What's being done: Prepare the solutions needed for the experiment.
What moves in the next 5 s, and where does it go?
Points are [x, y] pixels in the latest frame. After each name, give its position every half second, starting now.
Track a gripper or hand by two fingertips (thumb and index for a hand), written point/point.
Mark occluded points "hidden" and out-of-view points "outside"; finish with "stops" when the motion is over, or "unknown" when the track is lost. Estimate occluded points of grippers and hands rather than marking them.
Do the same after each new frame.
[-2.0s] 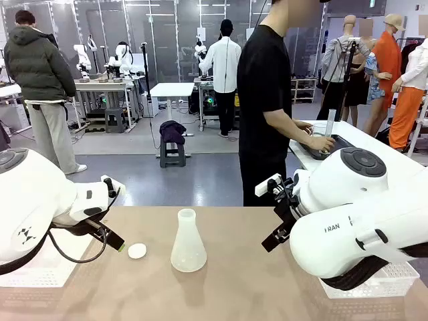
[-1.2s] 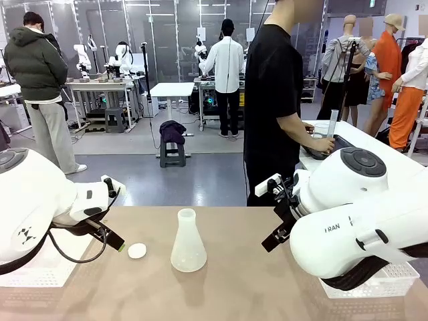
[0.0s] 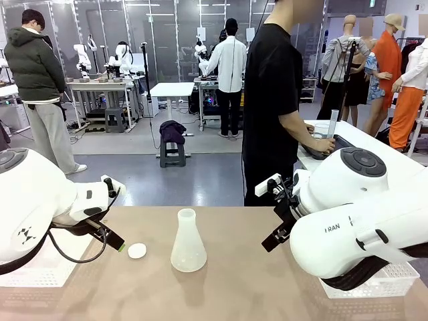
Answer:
clear graduated cylinder: [331, 132] [331, 132] [331, 132] [331, 132] [330, 130] [302, 126] [256, 130] [212, 133] [191, 139] [184, 150] [168, 158]
clear plastic beaker with handle: [321, 135] [321, 135] [321, 135] [321, 135] [321, 135] [321, 131] [294, 133] [256, 136] [236, 141] [237, 153] [231, 163]
hand on the left: [335, 140]/[334, 146] [335, 140]/[334, 146] [335, 140]/[334, 146] [335, 140]/[334, 146] [332, 137]/[332, 144] [304, 134]/[306, 142] [259, 138]/[259, 146] [217, 141]/[215, 150] [197, 144]/[193, 157] [190, 156]/[185, 170] [176, 164]/[169, 180]
hand on the right: [310, 131]/[314, 129] [310, 131]/[314, 129] [310, 131]/[314, 129] [310, 131]/[314, 129] [310, 128]/[315, 126] [311, 124]/[316, 124] [288, 124]/[295, 125] [255, 123]/[262, 127] [241, 125]/[246, 131] [242, 134]/[247, 141] [235, 141]/[241, 149]
robot's left gripper: [121, 250]/[100, 235] [121, 250]/[100, 235] [125, 243]/[103, 230] [123, 195]/[102, 198] [116, 183]/[105, 203] [108, 159]/[109, 187] [113, 165]/[114, 192] stops
robot's right gripper: [290, 230]/[267, 247] [290, 230]/[267, 247] [289, 221]/[263, 232] [303, 191]/[275, 177] [303, 185]/[285, 154] [303, 195]/[291, 160] [303, 199]/[290, 166] [305, 200]/[291, 167] [331, 204]/[308, 194] [350, 190]/[341, 196] [351, 188]/[343, 196]

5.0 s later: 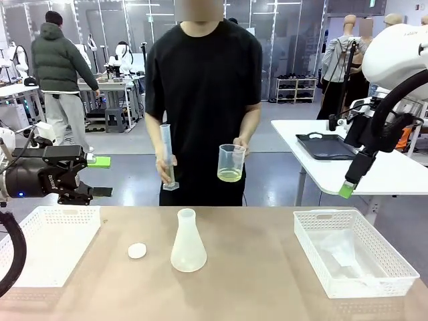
clear graduated cylinder: [168, 158] [154, 168] [150, 170] [142, 170] [139, 171] [148, 171] [164, 172] [167, 176] [165, 179] [164, 181] [162, 181]
clear plastic beaker with handle: [231, 163] [219, 166] [217, 167] [212, 167] [211, 168] [215, 169] [226, 174] [231, 177] [228, 178] [226, 178] [224, 177]
hand on the left: [176, 164]/[169, 180] [163, 176]/[159, 192] [159, 178]/[155, 194] [150, 178]/[146, 194] [148, 179]/[145, 195] [157, 177]/[153, 195] [173, 179]/[169, 197] [175, 182]/[171, 200] [174, 185]/[169, 203] [172, 187]/[168, 204] [171, 187]/[167, 204]
hand on the right: [235, 141]/[241, 149] [222, 143]/[228, 150] [219, 143]/[225, 150] [213, 142]/[220, 149] [212, 143]/[219, 150] [216, 144]/[224, 151] [229, 149]/[236, 155] [235, 151]/[241, 159] [231, 151]/[237, 159] [229, 151]/[236, 159] [227, 150]/[234, 159]
robot's right gripper: [351, 188]/[343, 196] [353, 188]/[352, 199] [349, 182]/[362, 193] [347, 180]/[362, 190] [341, 186]/[356, 195] [332, 205]/[347, 214] [333, 226]/[349, 235] [334, 238]/[350, 247] [339, 246]/[348, 252] [343, 249]/[345, 249] [345, 244]/[345, 245]

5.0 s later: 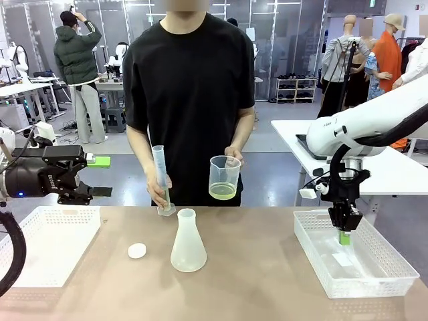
translucent plastic funnel: [342, 245] [334, 214] [337, 191] [344, 184] [338, 181] [272, 146] [215, 143] [184, 160] [180, 170] [179, 179] [178, 189]
robot's right gripper: [345, 244]/[345, 245] [335, 215]/[336, 215] [336, 188]/[336, 189] [345, 180]/[345, 181] [340, 177]/[340, 178] [272, 149]/[272, 150] [219, 150]/[220, 151] [193, 168]/[193, 169] [188, 179]/[188, 180] [187, 190]/[188, 191] [185, 197]/[185, 197]

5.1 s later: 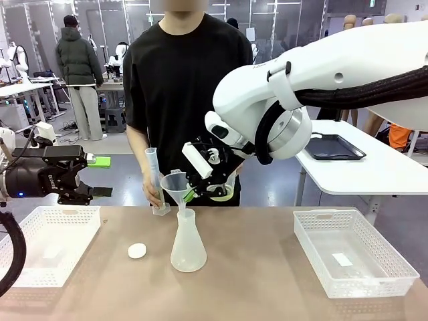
translucent plastic funnel: [178, 191] [180, 196] [182, 201] [183, 205] stops
clear graduated cylinder: [156, 181] [155, 181] [153, 181] [151, 181] [149, 180] [147, 181] [144, 181] [142, 180] stops
clear plastic beaker with handle: [221, 180] [221, 180] [221, 179] [220, 178] [219, 174] [218, 174] [218, 173] [218, 173] stops
hand on the left: [164, 185]/[161, 204] [163, 186]/[160, 203] [162, 186]/[159, 203] [160, 185]/[156, 201] [152, 179]/[147, 194] [150, 176]/[141, 190] [149, 175]/[137, 188] [148, 174]/[134, 186] [148, 172]/[135, 184] stops
hand on the right: [225, 154]/[233, 161] [225, 154]/[233, 161] [225, 153]/[233, 161] [225, 152]/[233, 159] [224, 147]/[230, 155] [220, 146]/[227, 155] [215, 147]/[223, 154] [210, 148]/[220, 154] [206, 148]/[216, 154] [202, 148]/[212, 152] [199, 148]/[209, 152]
robot's right gripper: [184, 198]/[185, 199] [186, 201]/[188, 204] [185, 198]/[194, 212] [186, 192]/[199, 209] [223, 178]/[238, 197] [286, 174]/[301, 193] [312, 181]/[325, 198] [312, 182]/[324, 198] [312, 182]/[324, 199] [312, 182]/[324, 199] [338, 189]/[337, 198]

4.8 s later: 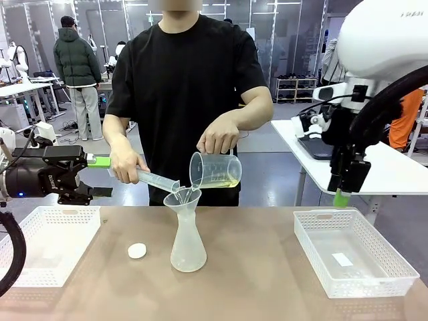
clear graduated cylinder: [144, 178] [144, 177] [144, 176] [144, 175] [143, 175] [143, 175] [148, 174] [148, 173] [142, 171] [139, 169] [144, 169]
clear plastic beaker with handle: [215, 171] [215, 170] [215, 169] [215, 169] [214, 168] [213, 167] [207, 167] [207, 168] [214, 157] [221, 148] [227, 148]
hand on the left: [149, 171]/[136, 183] [149, 170]/[135, 182] [149, 169]/[134, 181] [149, 168]/[134, 179] [147, 167]/[132, 178] [147, 167]/[131, 177] [148, 165]/[132, 173] [149, 165]/[132, 173] [147, 169]/[139, 182] [147, 172]/[145, 188] [151, 171]/[148, 181]
hand on the right: [199, 148]/[209, 152] [198, 147]/[209, 152] [197, 146]/[208, 151] [195, 147]/[206, 151] [192, 147]/[203, 151] [189, 147]/[199, 151] [181, 151]/[190, 154] [181, 150]/[191, 152] [205, 137]/[215, 142] [225, 127]/[235, 134] [230, 128]/[239, 134]
robot's right gripper: [334, 192]/[340, 206] [330, 174]/[321, 173] [315, 179]/[302, 165] [300, 179]/[290, 160] [303, 180]/[292, 161] [303, 180]/[292, 162] [303, 180]/[292, 162] [303, 180]/[292, 162] [303, 180]/[292, 162] [303, 181]/[292, 162] [288, 184]/[274, 168]

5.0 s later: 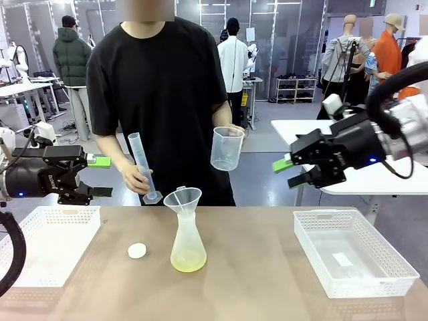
translucent plastic funnel: [183, 205] [183, 205] [183, 205] [183, 205] [183, 205] [183, 205] [183, 205] [183, 205] [183, 205] [182, 206] [180, 191]
clear graduated cylinder: [144, 169] [194, 162] [297, 173] [316, 203] [323, 210] stops
clear plastic beaker with handle: [227, 148] [271, 158] [344, 195] [350, 221] [350, 227] stops
hand on the left: [151, 171]/[148, 181] [197, 165]/[201, 176] [296, 164]/[297, 175] [318, 199]/[314, 211] [325, 212]/[319, 221] [195, 201]/[190, 208] [162, 201]/[157, 209] [160, 202]/[156, 209] [166, 202]/[161, 208] [167, 204]/[162, 211] [167, 204]/[161, 212]
hand on the right: [230, 128]/[239, 134] [265, 140]/[276, 144] [334, 170]/[345, 175] [346, 197]/[356, 200] [346, 203]/[357, 205] [268, 195]/[272, 201] [252, 192]/[254, 200] [248, 190]/[248, 197] [255, 196]/[256, 202] [259, 200]/[260, 208] [256, 202]/[258, 209]
robot's right gripper: [288, 184]/[274, 168] [256, 181]/[237, 170] [232, 180]/[212, 170] [229, 178]/[209, 168] [226, 183]/[205, 175] [212, 189]/[190, 182] [208, 199]/[186, 193] [203, 203]/[183, 199] [198, 205]/[192, 204] [195, 206]/[194, 205] [193, 196]/[192, 195]

